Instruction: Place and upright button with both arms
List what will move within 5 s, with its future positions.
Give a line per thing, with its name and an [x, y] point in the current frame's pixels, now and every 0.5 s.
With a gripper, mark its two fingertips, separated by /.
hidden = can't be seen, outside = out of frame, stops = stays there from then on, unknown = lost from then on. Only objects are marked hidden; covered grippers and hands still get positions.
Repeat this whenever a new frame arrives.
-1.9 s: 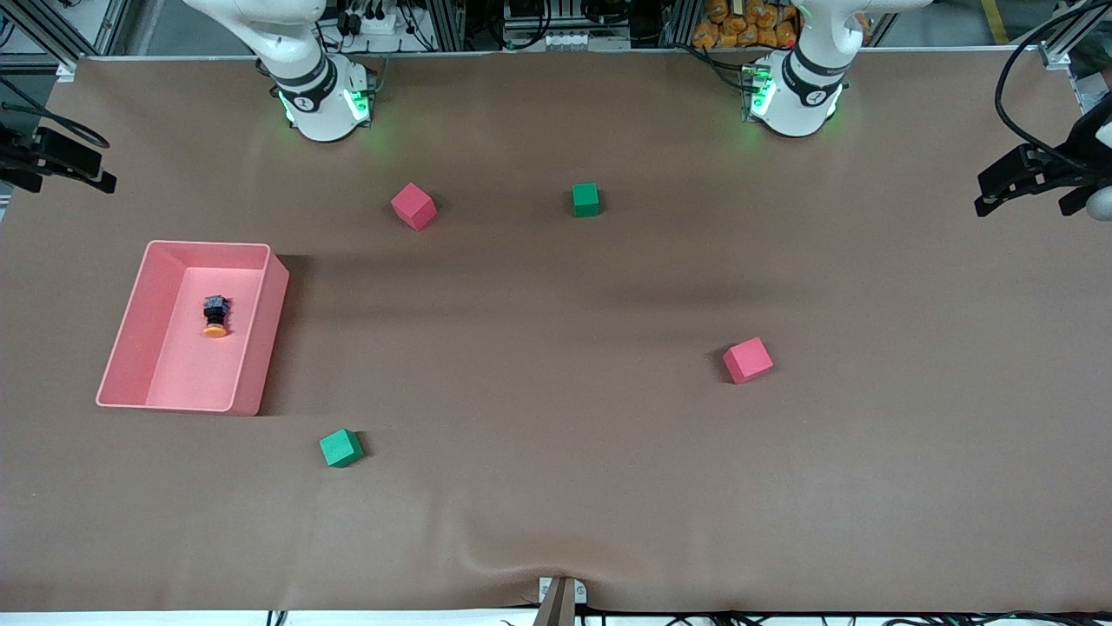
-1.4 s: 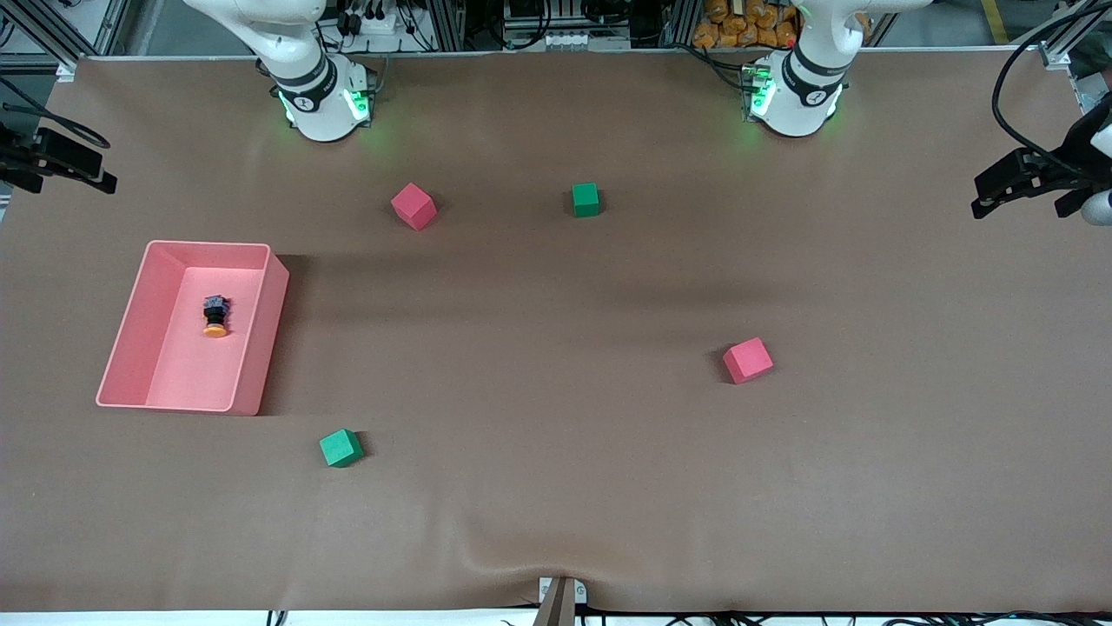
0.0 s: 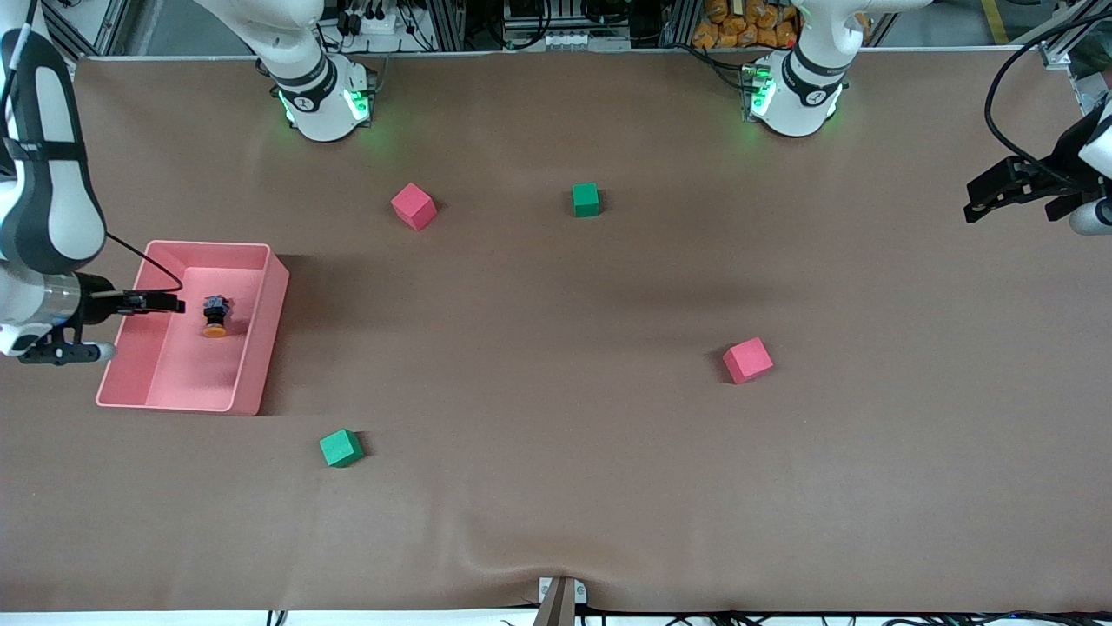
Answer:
black button with orange cap: [216, 315] [216, 315] [216, 315] [216, 315] [216, 315] [216, 315] [222, 312] [226, 310] [233, 310] stops
robot's right gripper: [134, 309]/[181, 307] [167, 321]/[211, 318] [180, 321]/[223, 317] [182, 318]/[224, 313] [190, 315]/[231, 308] [197, 310]/[237, 302] [210, 308]/[235, 301] [220, 305]/[230, 302] [232, 308]/[244, 304] [233, 309]/[249, 305] [222, 316]/[241, 311]

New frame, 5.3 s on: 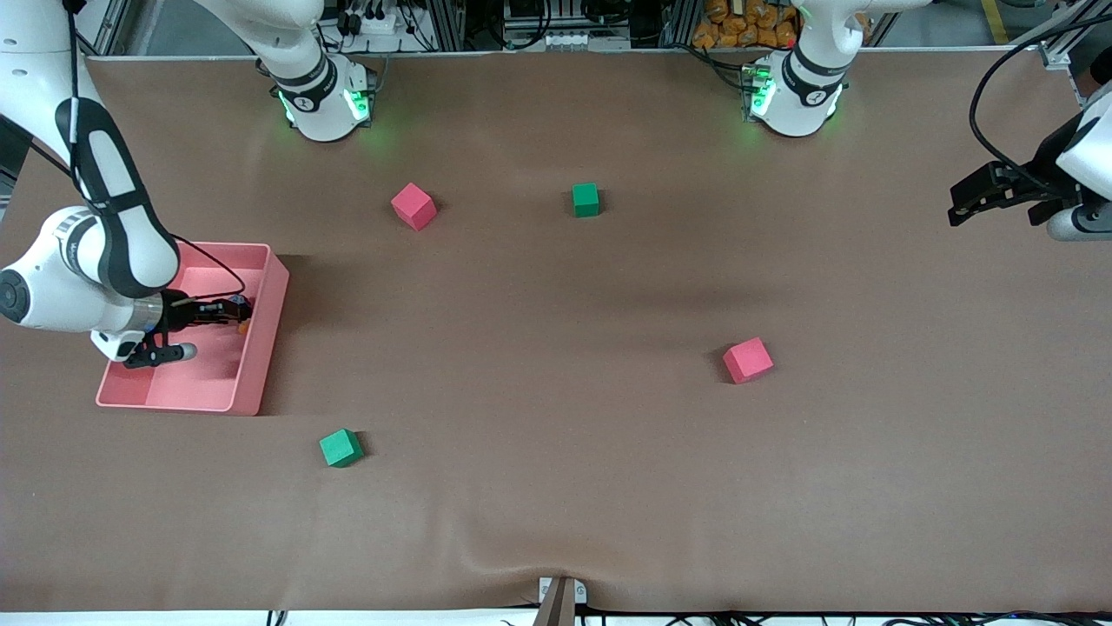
black button with orange cap: [240, 313] [240, 313] [239, 313] [240, 319] [247, 339] [272, 357] [380, 360] [474, 362] [503, 376] [518, 378] [532, 381]
robot's right gripper: [225, 318]/[243, 314] [231, 319]/[249, 315] [236, 320]/[254, 317] [240, 319]/[253, 317] [207, 336]/[221, 332] [270, 366]/[284, 354] [378, 372]/[391, 359] [466, 366]/[481, 358] [493, 381]/[509, 377] [520, 389]/[536, 386] [522, 385]/[552, 378]

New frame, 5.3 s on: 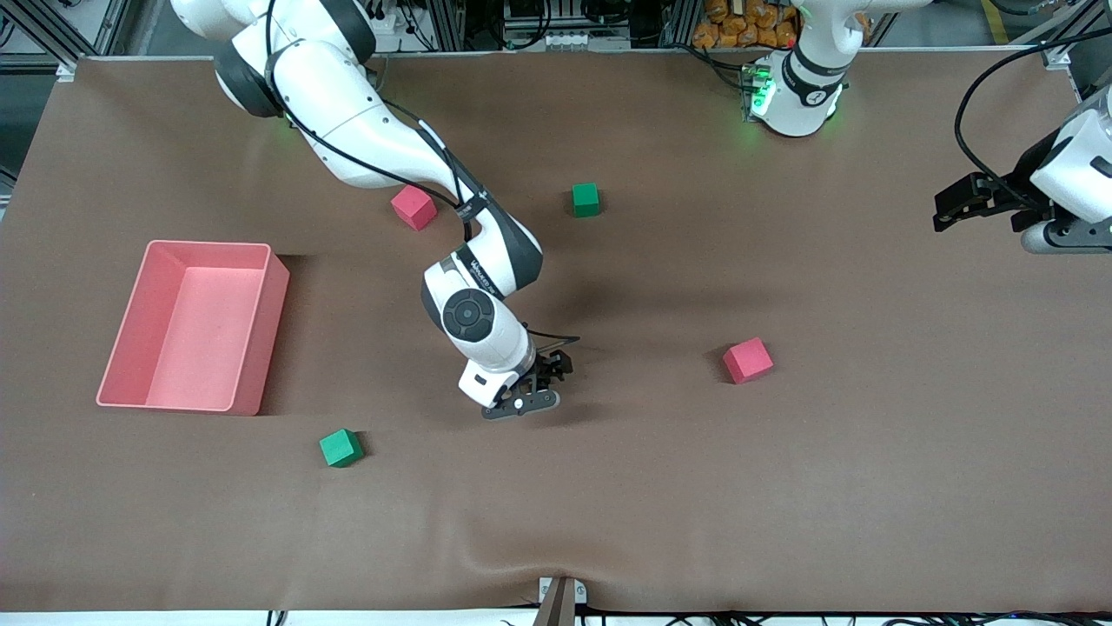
robot's left gripper: [939, 225]/[1011, 224] [912, 233]/[981, 234] [834, 280]/[900, 281] [735, 315]/[797, 316] [644, 323]/[703, 325] [590, 339]/[645, 342] [546, 347]/[598, 351] [519, 345]/[570, 350] [511, 353]/[559, 358] [517, 370]/[563, 376] [519, 375]/[561, 381]
robot's right gripper: [516, 386]/[560, 376] [488, 401]/[535, 392] [380, 396]/[432, 395] [255, 384]/[309, 380] [139, 314]/[199, 309] [60, 228]/[128, 223] [53, 198]/[124, 192] [46, 192]/[118, 184] [43, 189]/[114, 187] stops

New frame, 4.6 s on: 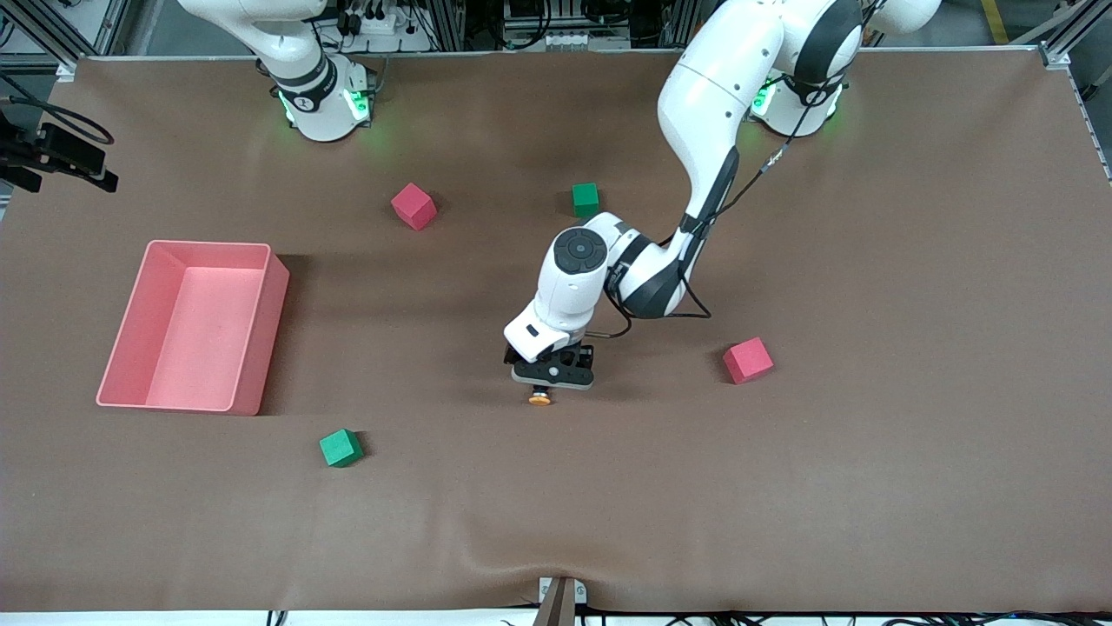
black button with orange cap: [540, 383] [540, 383] [540, 383] [541, 382] [544, 380] [547, 377] [549, 373] [552, 364] [568, 353] [571, 325] [576, 307]
robot's left gripper: [519, 373]/[565, 379] [519, 375]/[560, 381] [521, 376]/[559, 381] [525, 377]/[558, 381] [528, 380]/[549, 383] [526, 380]/[549, 383] [532, 370]/[555, 369] [536, 361]/[558, 354] [552, 355]/[573, 344] [560, 336]/[580, 323] [567, 314]/[584, 300]
robot's right gripper: [43, 186]/[113, 185] [37, 185]/[107, 185] [35, 185]/[104, 186] [34, 187]/[102, 190] [18, 188]/[85, 190] [19, 191]/[87, 192] [23, 191]/[90, 192] stops

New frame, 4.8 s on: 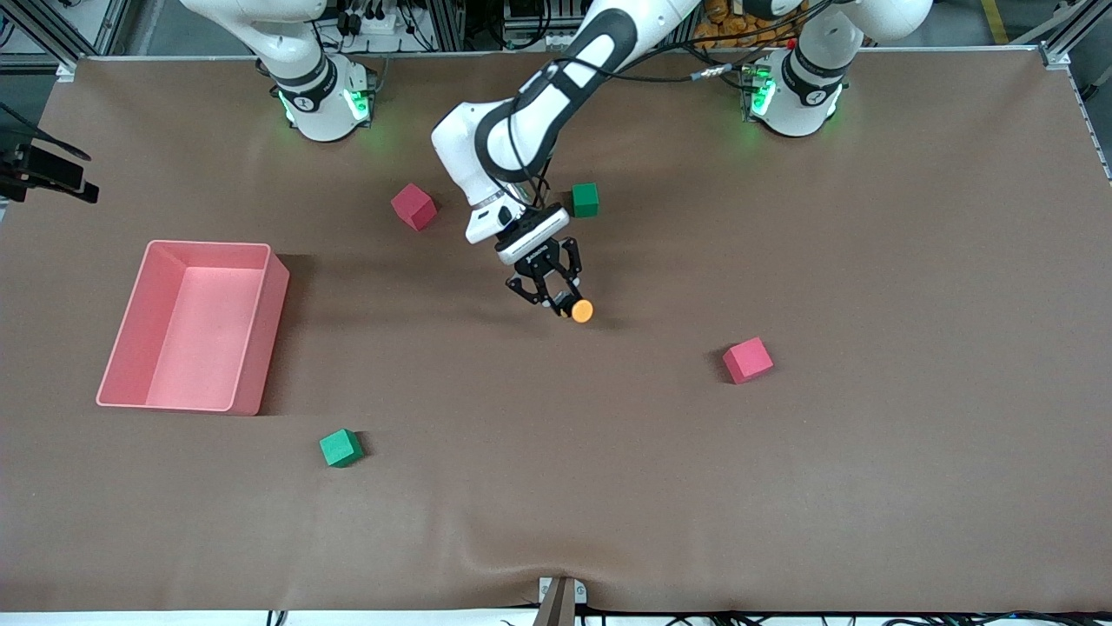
black button with orange cap: [573, 306] [575, 306] [568, 305] [573, 313] [581, 320] [587, 326] [589, 329] [590, 331] [590, 331] stops
robot's left gripper: [561, 314]/[579, 300] [563, 315]/[581, 303] [555, 312]/[573, 300] [562, 321]/[580, 310] [570, 328]/[588, 317] [577, 338]/[595, 327] [579, 339]/[597, 328] [579, 340]/[596, 329] [572, 341]/[599, 325] [550, 333]/[589, 312] [534, 296]/[572, 273]
robot's right gripper: [28, 195]/[95, 196] [29, 196]/[95, 197] [33, 197]/[100, 197] [36, 198]/[102, 198] [36, 198]/[102, 198] [41, 200]/[108, 198] [41, 200]/[108, 198] [40, 200]/[107, 199] [40, 200]/[107, 198] [44, 201]/[112, 199] [53, 209]/[121, 205]

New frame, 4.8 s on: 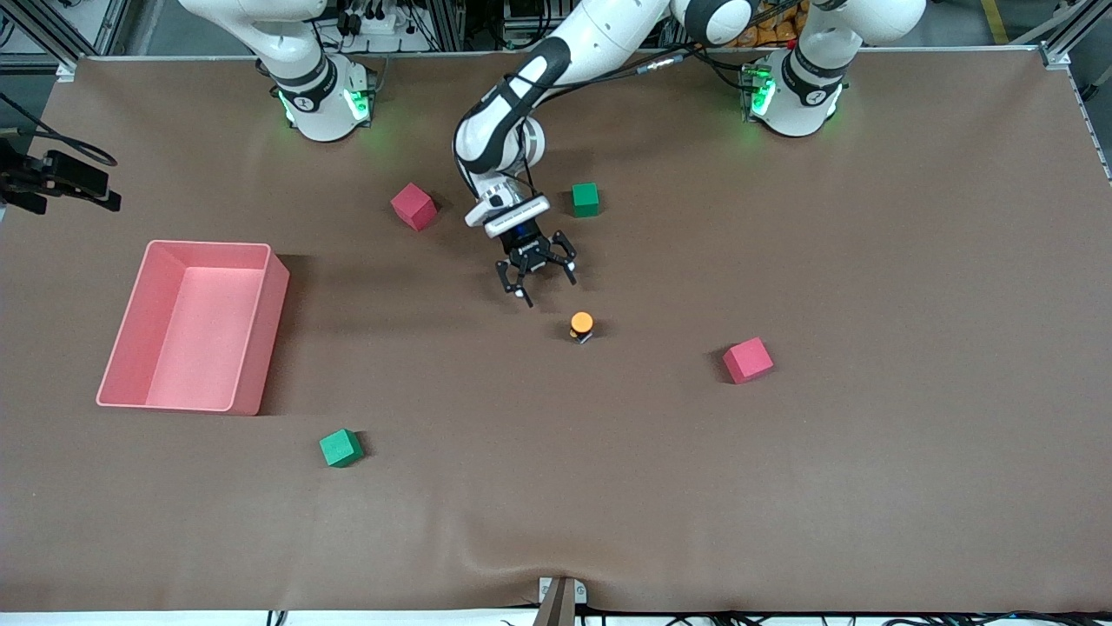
robot's left gripper: [534, 308]/[574, 287] [530, 278]/[570, 252] [527, 270]/[573, 241] [576, 307]/[631, 277] [655, 319]/[719, 292] [741, 293]/[808, 271] [847, 212]/[916, 190] [898, 127]/[975, 110] [998, 150]/[1082, 144] [991, 192]/[1071, 186] [993, 191]/[1073, 186]

